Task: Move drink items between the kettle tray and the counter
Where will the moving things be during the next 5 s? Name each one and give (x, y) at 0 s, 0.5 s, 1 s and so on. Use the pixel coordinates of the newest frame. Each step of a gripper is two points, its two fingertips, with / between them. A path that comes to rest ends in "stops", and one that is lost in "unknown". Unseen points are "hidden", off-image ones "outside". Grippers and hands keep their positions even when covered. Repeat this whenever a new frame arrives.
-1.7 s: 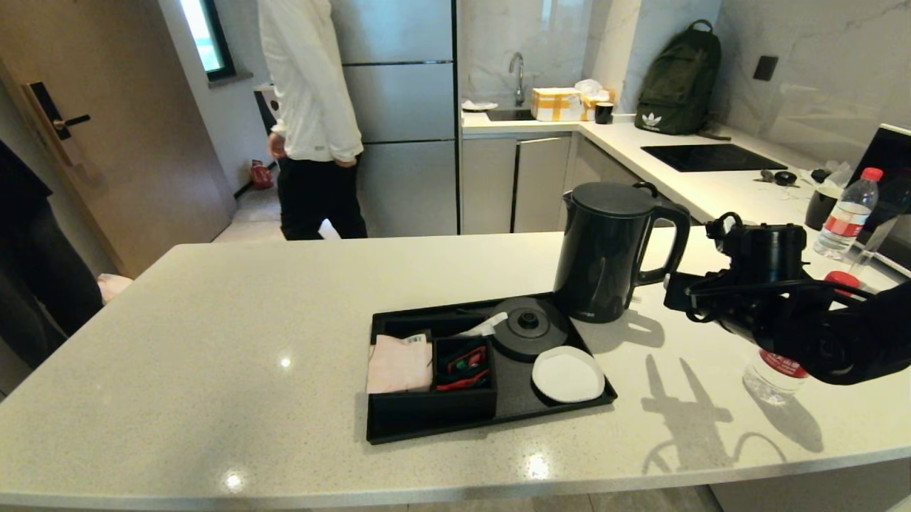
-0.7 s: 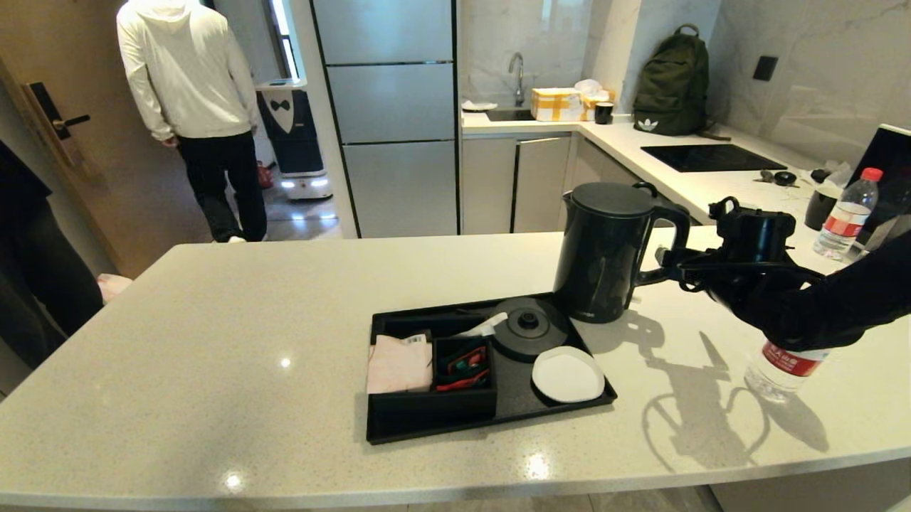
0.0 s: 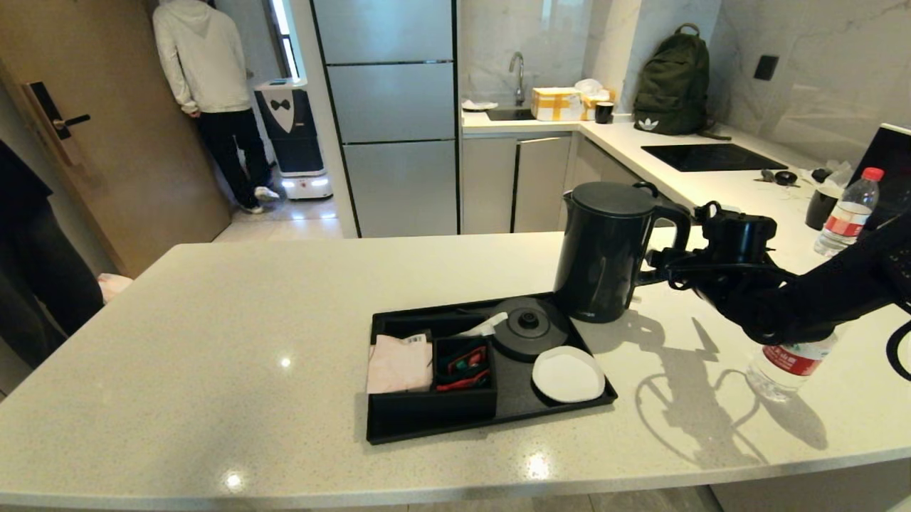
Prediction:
black electric kettle: (612, 252) (613, 252) (614, 250) (614, 246) (615, 242) (607, 238) (590, 233) (563, 253) (549, 264) stops
robot's right gripper: (644, 252)/(701, 262) (646, 251)/(689, 258) (659, 253)/(672, 255) (654, 251)/(667, 253) (655, 241)/(668, 244) (664, 223)/(678, 226) (636, 219)/(650, 221) (599, 238)/(612, 240) (582, 251)/(594, 252) stops

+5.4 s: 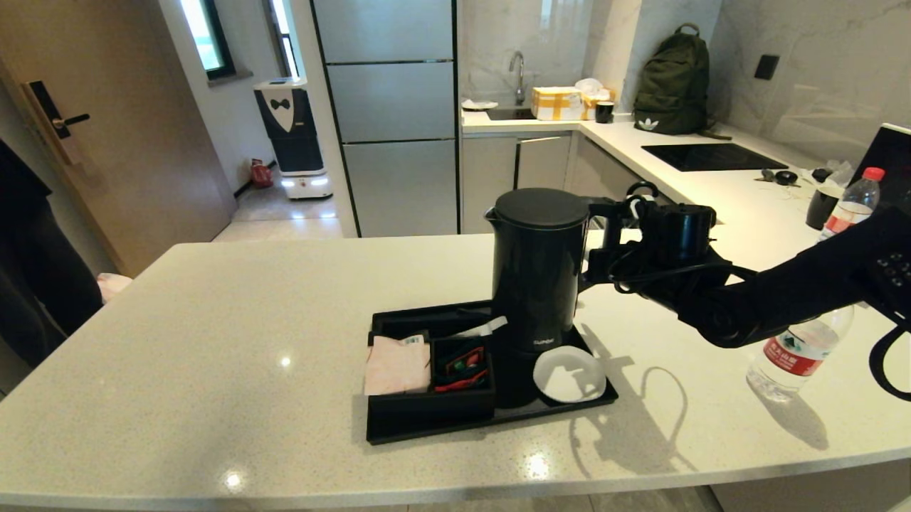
robot's right gripper: (585, 251)/(596, 250) (587, 254)/(598, 253) (584, 252)/(607, 251) (577, 255)/(620, 253) (581, 258)/(632, 256) (603, 257)/(662, 257) (681, 277)/(727, 280) (806, 362)/(808, 363) (837, 382)/(882, 400) (773, 351)/(847, 377) (771, 327)/(854, 353)

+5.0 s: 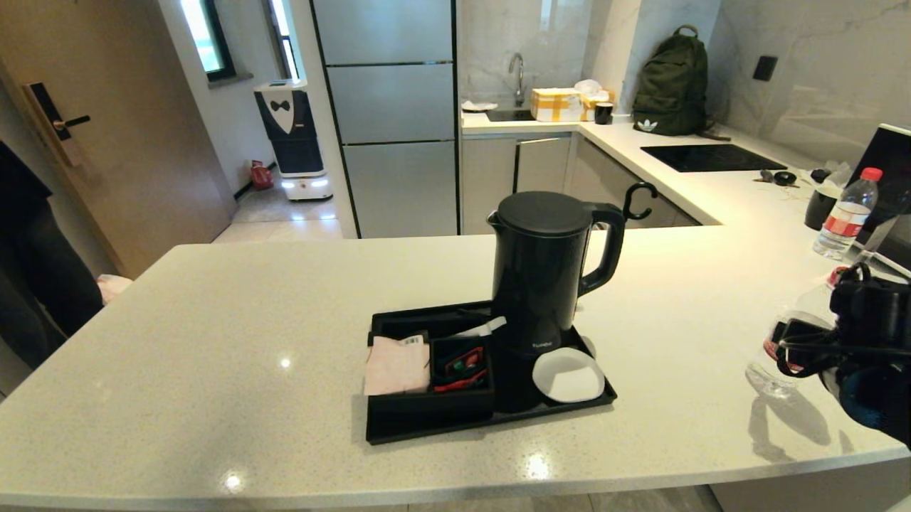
clear water bottle with red cap: (800, 336) (800, 334) (786, 322) (771, 309) (756, 296) (676, 277) (616, 292) (576, 316) (570, 322) stops
robot's right gripper: (771, 327)/(854, 353) (745, 312)/(825, 332) (754, 309)/(813, 323) (767, 314)/(807, 323) (721, 288)/(761, 294) (632, 270)/(670, 270) (585, 283)/(621, 281) (550, 309)/(583, 305) (543, 320)/(575, 316) stops

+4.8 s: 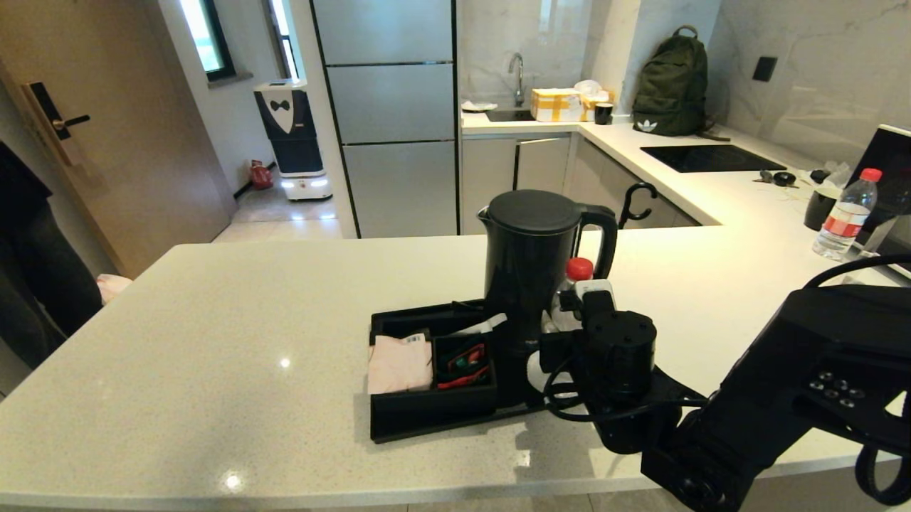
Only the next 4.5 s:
robot's right gripper: (546, 322)/(579, 318) (546, 324)/(584, 321) (538, 327)/(595, 321) (536, 337)/(602, 327) (543, 342)/(614, 331) (577, 343)/(655, 331) (668, 326)/(725, 322) outside outside outside

